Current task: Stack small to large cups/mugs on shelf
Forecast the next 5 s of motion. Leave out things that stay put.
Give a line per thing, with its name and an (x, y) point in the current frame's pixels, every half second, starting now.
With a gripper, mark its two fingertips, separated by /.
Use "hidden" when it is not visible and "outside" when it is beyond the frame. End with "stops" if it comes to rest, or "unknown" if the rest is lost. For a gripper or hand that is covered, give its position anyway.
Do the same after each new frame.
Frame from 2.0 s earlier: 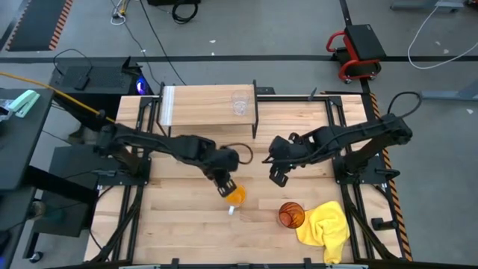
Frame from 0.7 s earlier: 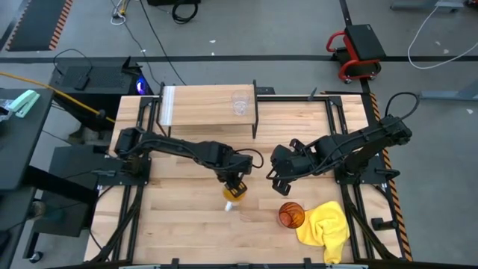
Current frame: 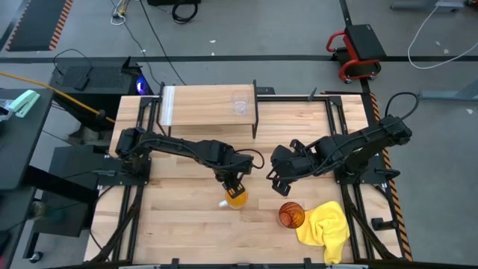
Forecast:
robot's left gripper: (228, 181)/(231, 186) (216, 186)/(219, 190) (219, 198)/(221, 201) (222, 201)/(223, 202) (217, 203)/(217, 205) (216, 202)/(216, 202) (226, 207)/(226, 207) (226, 206)/(226, 206) (223, 207)/(224, 209) (213, 204)/(216, 207) (217, 186)/(219, 189)
robot's right gripper: (274, 171)/(275, 169) (264, 192)/(264, 191) (256, 204)/(256, 204) (250, 202)/(250, 202) (248, 199)/(248, 199) (247, 202)/(247, 202) (244, 197)/(244, 197) (243, 193)/(243, 193) (243, 193)/(243, 193) (245, 195)/(245, 195) (250, 187)/(250, 186)

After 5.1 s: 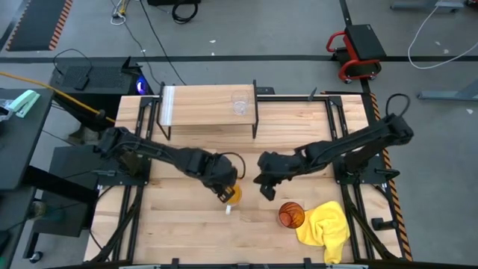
white mug with orange interior: (231, 197) (231, 197) (231, 197) (232, 195) (233, 188) (229, 171) (225, 129) (215, 101) (211, 97) (210, 100) (209, 103)
robot's left gripper: (218, 183)/(221, 186) (224, 180)/(228, 184) (226, 183)/(229, 188) (228, 184)/(230, 186) (229, 180)/(229, 181) (223, 164)/(224, 164) (218, 117)/(218, 118) (205, 93)/(206, 93) (204, 90)/(204, 90) (202, 93)/(202, 93) (201, 95)/(202, 96)
robot's right gripper: (253, 182)/(253, 182) (259, 179)/(259, 177) (258, 179)/(259, 177) (257, 179)/(258, 177) (257, 179)/(258, 177) (265, 171)/(265, 171) (269, 170)/(269, 170) stops

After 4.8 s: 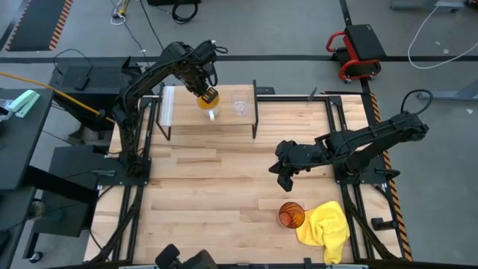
robot's left gripper: (202, 95)/(202, 95) (200, 94)/(202, 96) (194, 88)/(198, 91) (192, 88)/(196, 90) (185, 106)/(187, 107) (194, 107)/(196, 108) (198, 106)/(200, 107) (197, 102)/(198, 103) (199, 101)/(200, 101) (184, 107)/(185, 108) (190, 126)/(191, 126)
robot's right gripper: (269, 170)/(269, 170) (269, 170)/(269, 170) (269, 170)/(269, 170) (269, 170)/(269, 170) (265, 156)/(265, 156) (254, 130)/(254, 130) (250, 129)/(250, 129) (249, 129)/(249, 129) (249, 129)/(249, 129) (255, 131)/(255, 131) (286, 147)/(286, 147)

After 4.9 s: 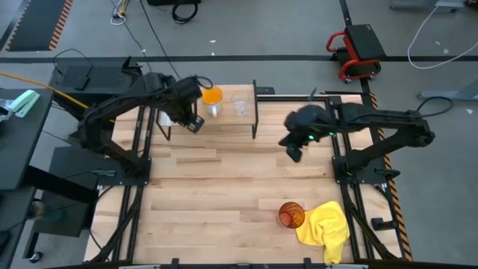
tall amber tumbler: (291, 215) (291, 215) (291, 215) (288, 214) (285, 213) (280, 211) (266, 202) (249, 194) (236, 188) (226, 185) (223, 185)
robot's left gripper: (188, 122)/(189, 122) (203, 135)/(204, 136) (206, 142)/(206, 143) stops
robot's right gripper: (278, 144)/(278, 144) (305, 168)/(306, 168) (312, 198)/(312, 197) (314, 222)/(316, 220) (302, 222)/(304, 221) (289, 219)/(291, 217) (274, 208)/(276, 206) (259, 200)/(260, 198) (245, 198)/(246, 196) (235, 185)/(236, 184) (237, 184)/(237, 183)

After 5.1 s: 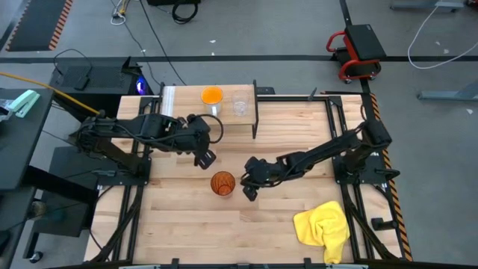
tall amber tumbler: (223, 185) (223, 185) (223, 185) (223, 185) (223, 185) (223, 185) (220, 183) (218, 176) (222, 157) (214, 136) (205, 114)
robot's left gripper: (207, 143)/(208, 144) (215, 165)/(217, 167) (215, 167)/(219, 172) (217, 170)/(220, 175) (220, 173)/(222, 177) (220, 172)/(222, 175) (215, 171)/(216, 171) (209, 167)/(209, 167) (215, 146)/(215, 146) (209, 125)/(209, 125) (195, 107)/(195, 107)
robot's right gripper: (240, 184)/(241, 182) (258, 167)/(259, 165) (264, 171)/(264, 169) (264, 170)/(265, 169) (265, 170)/(266, 169) (265, 170)/(265, 169) (265, 170)/(265, 169) (266, 171)/(267, 170) (269, 179)/(270, 177) (272, 186)/(272, 184) (272, 185)/(273, 183)

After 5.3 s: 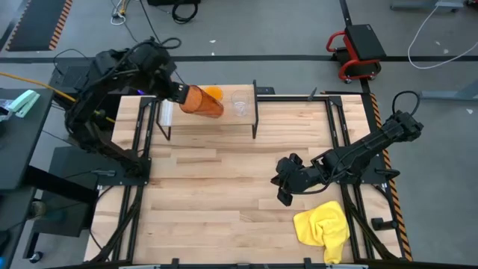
tall amber tumbler: (200, 102) (190, 87) (181, 78) (180, 84) (180, 91) (179, 94) (177, 96) (177, 101) stops
robot's left gripper: (185, 97)/(185, 97) (175, 83)/(175, 83) (165, 76)/(165, 76) (167, 84)/(167, 84) (168, 91)/(168, 91) (164, 91)/(165, 91) (165, 93)/(165, 93) (165, 95)/(166, 95) (162, 93)/(164, 93) (166, 87)/(169, 88) (166, 84)/(169, 85)

